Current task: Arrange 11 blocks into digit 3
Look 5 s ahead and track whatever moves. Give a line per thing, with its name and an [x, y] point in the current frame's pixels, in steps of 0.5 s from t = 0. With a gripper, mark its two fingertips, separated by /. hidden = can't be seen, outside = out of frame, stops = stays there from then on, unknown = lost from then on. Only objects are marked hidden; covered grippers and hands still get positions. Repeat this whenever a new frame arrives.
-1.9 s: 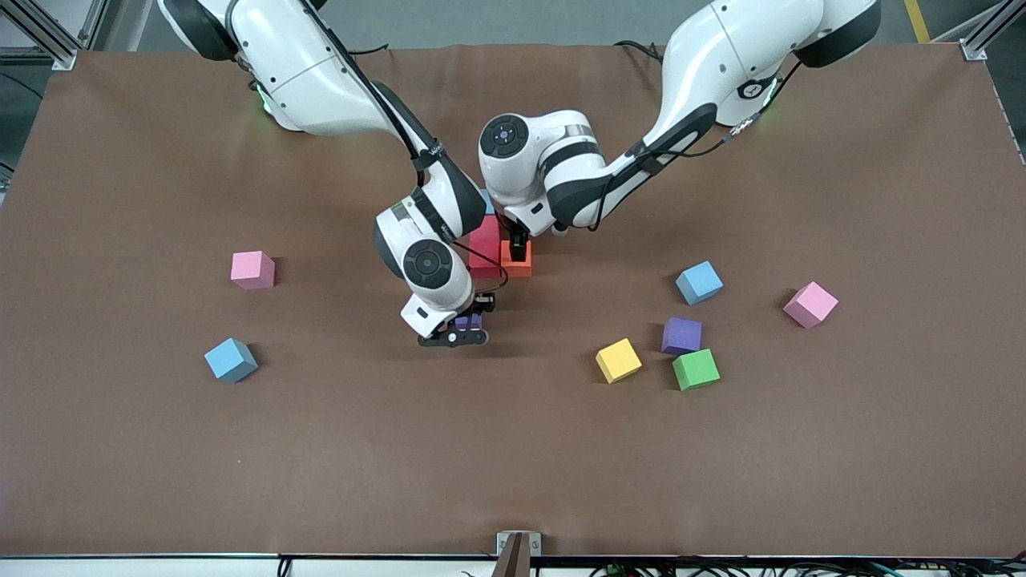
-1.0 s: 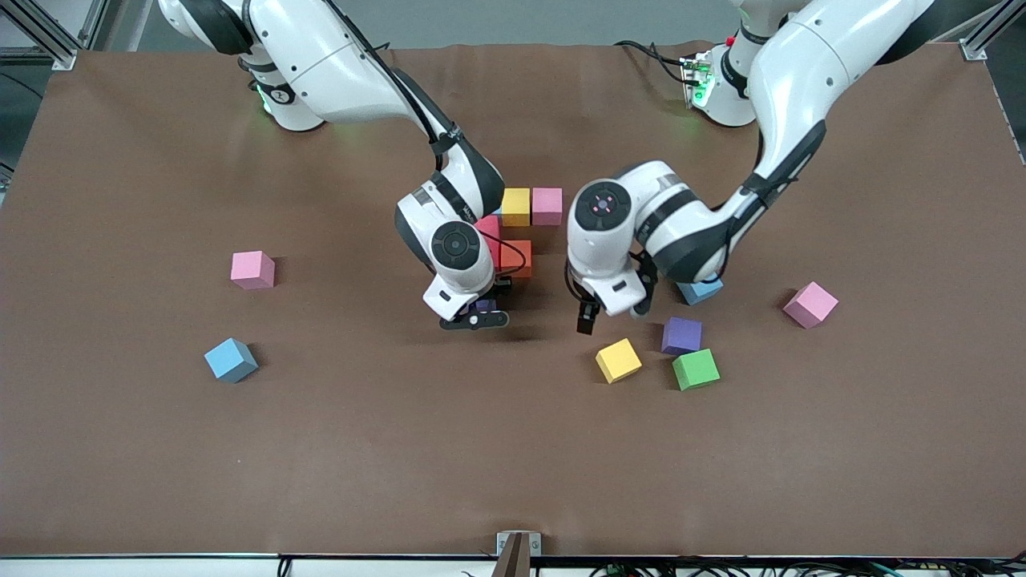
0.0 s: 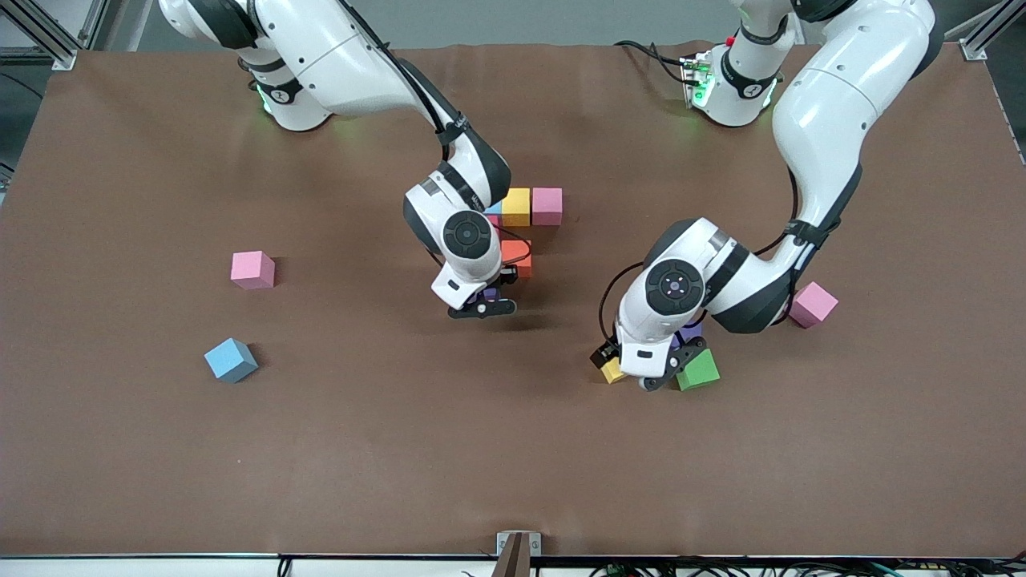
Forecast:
yellow block: [617, 361] [617, 361] [616, 360] [607, 354] [596, 343] [577, 303] [569, 277] [560, 266] [550, 261] stops
light blue block: [231, 361] [231, 361] [231, 361] [231, 361] [231, 361] [231, 361] [233, 361] [240, 359] [282, 356] [368, 343] [452, 331]
robot's left gripper: [605, 358]/[639, 330] [607, 372]/[640, 345] [605, 378]/[638, 352] [608, 376]/[629, 358] [593, 358]/[606, 334] [576, 320]/[577, 295] [578, 284]/[573, 261] [567, 279]/[564, 256] [552, 272]/[550, 250] stops
robot's right gripper: [473, 285]/[497, 283] [466, 276]/[507, 273] [388, 290]/[437, 287] [249, 336]/[294, 321] [186, 376]/[227, 347] [197, 376]/[233, 346] [206, 374]/[241, 345] [221, 367]/[242, 349] [246, 361]/[269, 344] [361, 336]/[386, 326] [442, 324]/[467, 321]

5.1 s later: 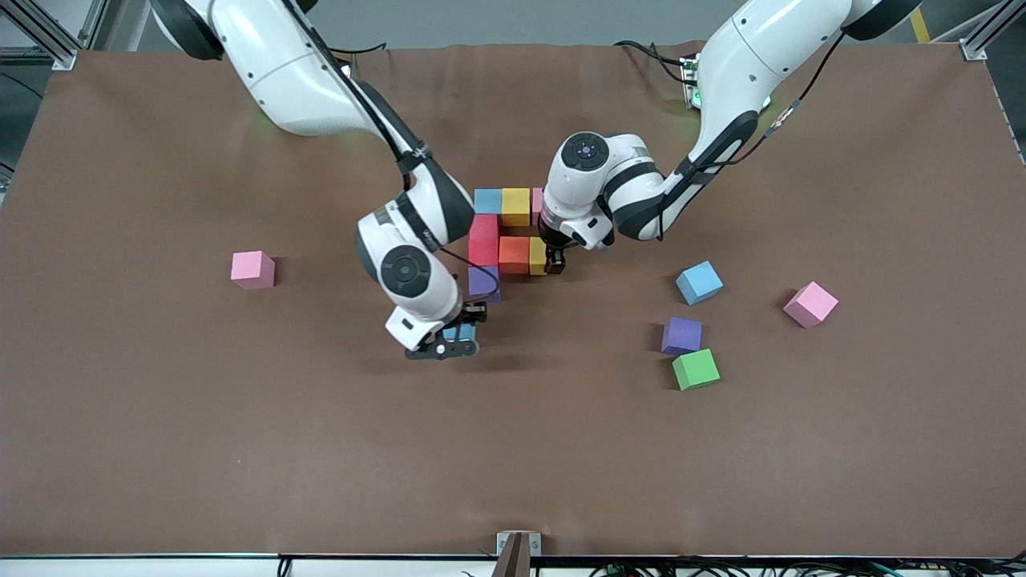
light blue block: [460, 330] [479, 326] [482, 319] stops
purple block: [681, 337] [681, 337] [681, 337] [681, 337] [681, 337] [681, 337] [681, 337] [681, 337] [677, 336] [671, 336] [658, 334]
robot's left gripper: [548, 271]/[546, 244] [554, 283]/[549, 246] [570, 284]/[563, 244] [615, 311]/[608, 266] [661, 345]/[677, 302] [664, 343]/[702, 322] [656, 348]/[697, 342] [662, 347]/[703, 345] [662, 339]/[704, 338] [665, 336]/[698, 335] [647, 336]/[670, 328]
robot's right gripper: [448, 324]/[474, 321] [470, 323]/[494, 322] [469, 319]/[493, 317] [474, 314]/[499, 311] [473, 312]/[498, 310] [473, 312]/[498, 309] [459, 308]/[503, 304] [378, 220]/[436, 218] [275, 171]/[338, 168] [135, 178]/[198, 171] [85, 180]/[148, 176]

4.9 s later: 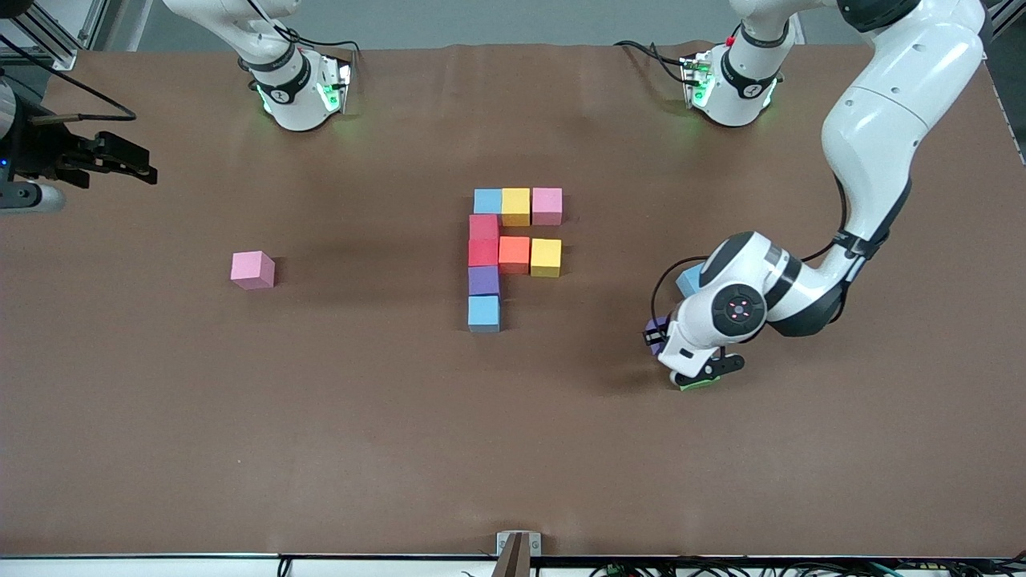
purple block: [665, 335] [623, 326] [581, 317] [546, 314] [529, 316] [522, 317] stops
robot's left gripper: [654, 337]/[678, 329] [597, 324]/[615, 309] [572, 319]/[582, 298] [545, 328]/[544, 304] [526, 325]/[522, 302] [525, 329]/[521, 306] [517, 330]/[514, 308] [513, 327]/[511, 305] [514, 330]/[512, 303] [515, 337]/[512, 296] [575, 361]/[577, 316]
robot's right gripper: [91, 181]/[153, 177] [52, 182]/[118, 180] [20, 199]/[90, 198] [28, 207]/[97, 206] [39, 219]/[106, 217] [35, 219]/[103, 218] [28, 224]/[97, 223] [25, 226]/[94, 225] [22, 229]/[92, 228] [25, 228]/[94, 227] [35, 218]/[104, 218]

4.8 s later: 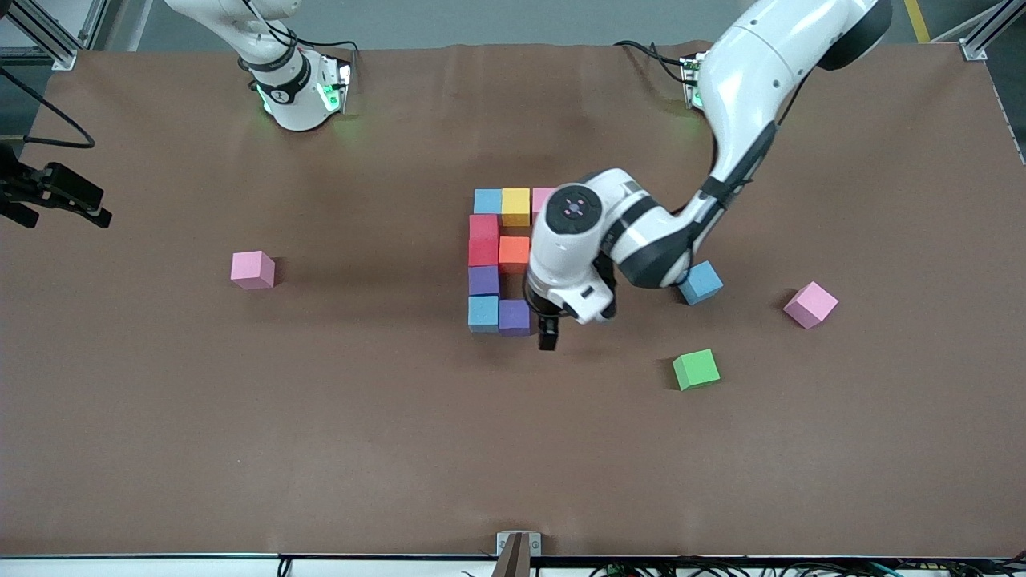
green block: [696, 370] [696, 370] [696, 370] [696, 370] [696, 370] [691, 371] [665, 367] [627, 359] [600, 350] [580, 341] [567, 338]
robot's left gripper: [547, 345]/[547, 302] [628, 378]/[637, 334] [690, 387]/[717, 352] [696, 380]/[733, 357] [685, 379]/[722, 358] [680, 382]/[707, 366] [659, 384]/[676, 365] [626, 378]/[638, 353] [595, 365]/[600, 338] [579, 358]/[580, 331] [569, 356]/[565, 329]

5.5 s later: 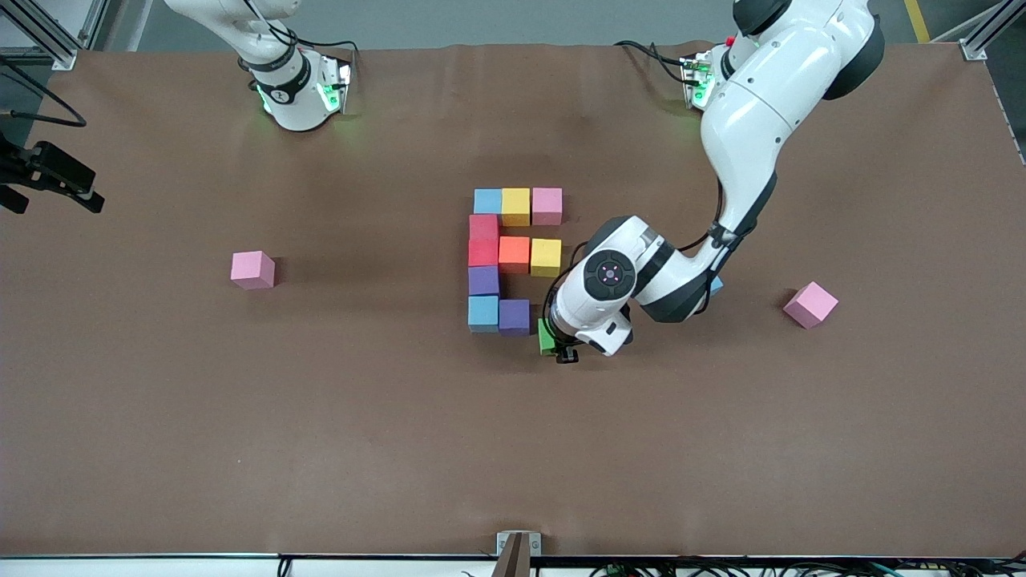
green block: [555, 337] [553, 328] [548, 322] [546, 320] stops
robot's left gripper: [556, 351]/[552, 325] [555, 343]/[552, 318] [550, 337]/[547, 312] [543, 335]/[541, 310] [541, 334]/[539, 306] [542, 344]/[539, 303] [567, 325]/[577, 280] [653, 296]/[685, 252] [722, 268]/[774, 235] [819, 230]/[887, 211] [837, 194]/[907, 188]

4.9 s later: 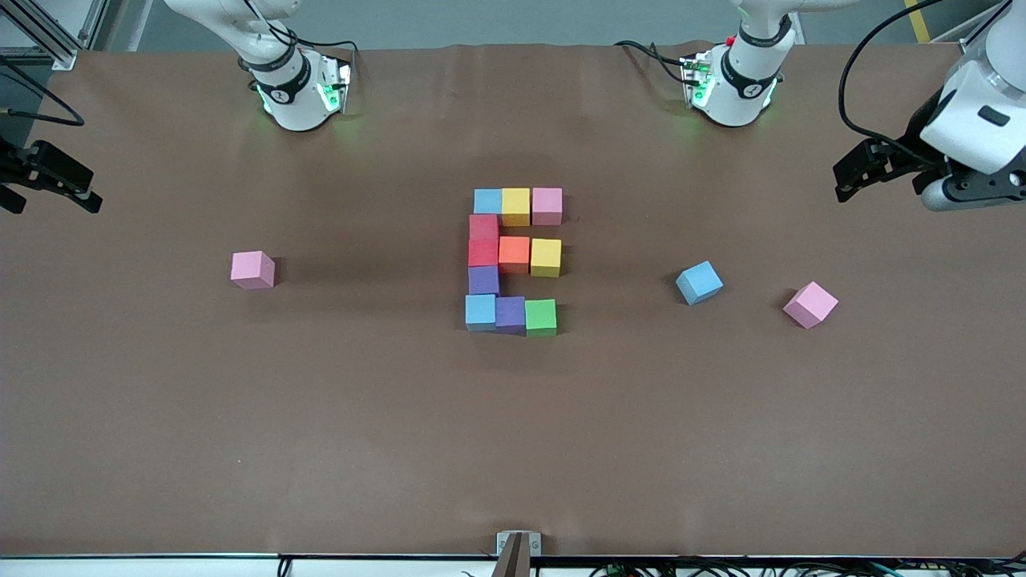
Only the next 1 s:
robot's left gripper: [839, 197]/[910, 190] [824, 181]/[891, 177] [852, 176]/[921, 176]

